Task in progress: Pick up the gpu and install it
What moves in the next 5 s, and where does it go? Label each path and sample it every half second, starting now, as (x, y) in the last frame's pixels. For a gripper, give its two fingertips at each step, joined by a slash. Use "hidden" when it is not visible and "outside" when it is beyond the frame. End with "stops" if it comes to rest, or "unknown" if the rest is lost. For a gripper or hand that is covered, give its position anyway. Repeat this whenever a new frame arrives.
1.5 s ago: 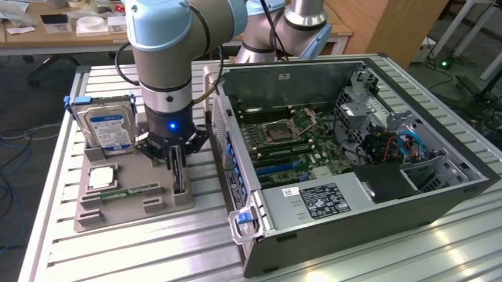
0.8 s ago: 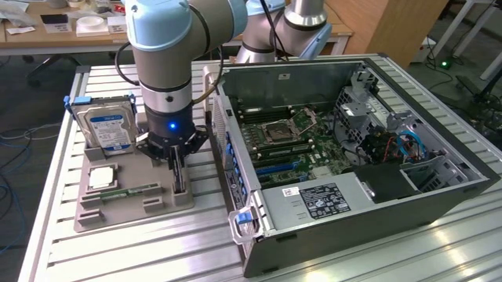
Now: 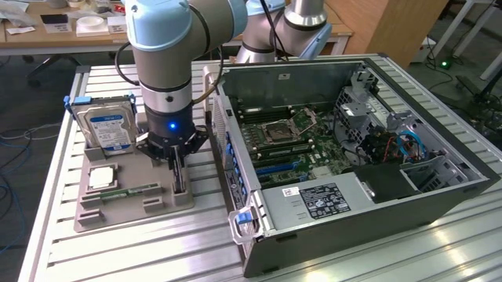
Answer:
graphics card: (177, 163) (176, 161) (176, 160) (176, 159) (175, 154) (174, 149) (173, 144) (172, 139) (171, 131) (169, 125) (168, 119)
gripper: (180, 165)/(171, 166) (180, 164)/(171, 166) (180, 163)/(171, 165) (179, 159)/(171, 161) (179, 155)/(170, 157) (178, 149)/(169, 151) (177, 143)/(167, 145) (176, 137)/(166, 138) (175, 130)/(165, 132) (174, 124)/(164, 125) (173, 118)/(163, 119)

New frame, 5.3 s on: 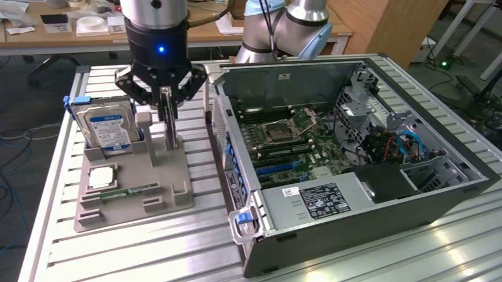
graphics card: (168, 115) (167, 110) (166, 105) (166, 100) (165, 96) (164, 93) (164, 90) (163, 87) (166, 87) (168, 87) (170, 88)
gripper: (173, 115)/(162, 116) (172, 109)/(161, 110) (172, 104)/(160, 105) (171, 101)/(160, 102) (171, 99)/(160, 100) (171, 95)/(159, 96) (170, 91)/(158, 92) (170, 91)/(158, 91) (172, 90)/(160, 91) (175, 90)/(164, 91) (176, 92)/(164, 92)

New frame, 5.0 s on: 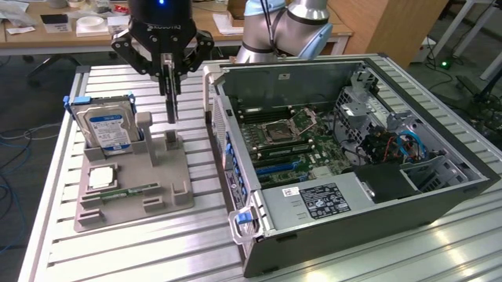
graphics card: (170, 88) (175, 87) (179, 87) (186, 86) (194, 85) (202, 85) (210, 84) (219, 84) (227, 84) (235, 83) (243, 83)
gripper: (176, 92)/(164, 92) (178, 91)/(167, 92) (184, 91)/(173, 92) (191, 90)/(180, 91) (198, 90)/(187, 90) (204, 89)/(193, 90) (212, 88)/(201, 89) (220, 88)/(209, 88) (229, 87)/(218, 88) (236, 87)/(226, 87) (242, 86)/(232, 86)

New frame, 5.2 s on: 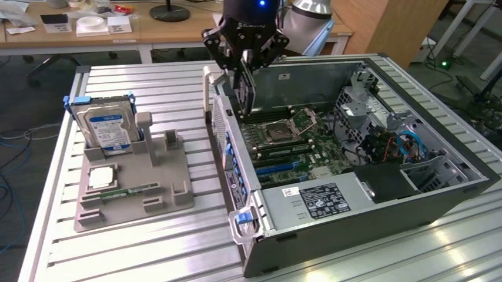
graphics card: (246, 82) (257, 82) (266, 81) (273, 81) (280, 80) (287, 80) (295, 80) (302, 79) (308, 79) (315, 78) (320, 78)
gripper: (245, 85)/(235, 86) (257, 85)/(247, 85) (264, 84)/(255, 85) (271, 84)/(262, 85) (277, 84)/(268, 85) (284, 84)/(275, 84) (291, 83)/(283, 84) (298, 83)/(290, 84) (305, 83)/(297, 83) (311, 82)/(303, 83) (319, 82)/(311, 82)

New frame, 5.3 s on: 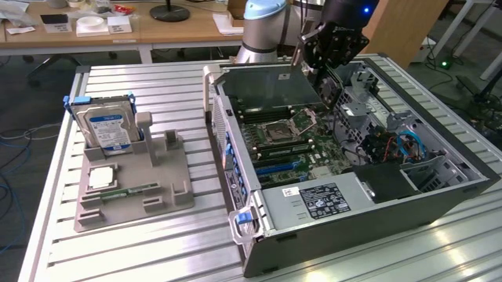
graphics card: (324, 78) (324, 78) (324, 78) (324, 78) (323, 78) (322, 77) (321, 77) (320, 76) (318, 76) stops

